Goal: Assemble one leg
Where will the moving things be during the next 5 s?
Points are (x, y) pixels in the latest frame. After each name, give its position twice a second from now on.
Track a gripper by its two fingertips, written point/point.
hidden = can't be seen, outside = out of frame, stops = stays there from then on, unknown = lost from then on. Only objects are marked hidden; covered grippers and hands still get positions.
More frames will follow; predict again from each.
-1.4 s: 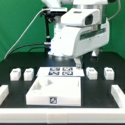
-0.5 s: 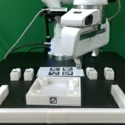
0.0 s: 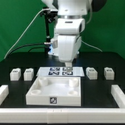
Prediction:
white square tabletop: (55, 91) (55, 91) (55, 91) (55, 91) (55, 91) (55, 90) (56, 91) (71, 93) (89, 97) (92, 97) (92, 97)
gripper: (70, 70)/(73, 64) (66, 71)/(69, 65) (62, 75)/(63, 68) (61, 83)/(62, 75) (62, 81)/(63, 77) (62, 80)/(62, 79) (62, 80)/(63, 79) (78, 83)/(78, 82) (90, 87)/(90, 86) (91, 88)/(90, 85) (91, 91)/(89, 82)

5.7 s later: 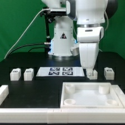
white table leg with tags: (109, 73) (109, 73) (109, 73) (109, 73) (109, 73) (109, 73) (109, 73) (109, 73) (109, 73) (109, 73) (108, 63)
gripper: (91, 76)/(92, 70) (88, 77)/(95, 71) (90, 75)/(107, 72) (104, 74)/(122, 71) (99, 74)/(116, 72) (101, 72)/(118, 71) (104, 73)/(120, 71) (102, 75)/(118, 73) (103, 75)/(116, 74) (106, 75)/(113, 74) (105, 63)/(112, 62)

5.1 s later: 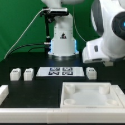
white table leg with tags: (107, 61) (104, 59) (100, 57) (98, 56) (100, 56) (103, 62) (100, 67) (100, 70) (105, 76) (110, 83) (113, 87)
gripper: (104, 59)/(112, 59) (106, 60)/(114, 59) (96, 57)/(104, 55) (94, 52)/(103, 51) (95, 53)/(104, 52) (99, 61)/(109, 60) (94, 63)/(104, 62) (94, 66)/(105, 64) (100, 76)/(111, 74) (104, 81)/(115, 80) (108, 86)/(118, 84)

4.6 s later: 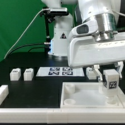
white table leg with tags: (111, 85) (113, 88) (113, 90) (113, 90) stops
gripper: (105, 81)/(116, 80) (108, 86)/(118, 85) (107, 86)/(119, 85) (101, 87)/(124, 84) (102, 88)/outside (99, 84)/(122, 79) (99, 86)/(123, 80) (101, 88)/(124, 82) (107, 86)/(118, 84) (106, 85)/(118, 85) (107, 83)/(115, 87)

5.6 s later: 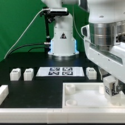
gripper: (108, 82)/(115, 88) (102, 83)/outside (100, 87)/outside (106, 86)/(120, 84) (107, 86)/(119, 85) (107, 85)/(119, 87) (109, 83)/(114, 89) (107, 81)/(117, 91) (105, 83)/outside (101, 87)/outside (103, 88)/(124, 86)

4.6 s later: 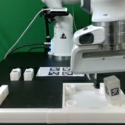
white table leg with tags: (112, 91) (112, 91) (113, 91) (114, 91) stops
gripper: (100, 87)/outside (103, 88)/(123, 86) (108, 88)/(119, 87) (108, 86)/(119, 89) (110, 84)/(115, 90) (108, 82)/(117, 92) (105, 83)/outside (103, 87)/outside (105, 88)/(121, 86) (108, 87)/(119, 87) (109, 86)/(119, 90)

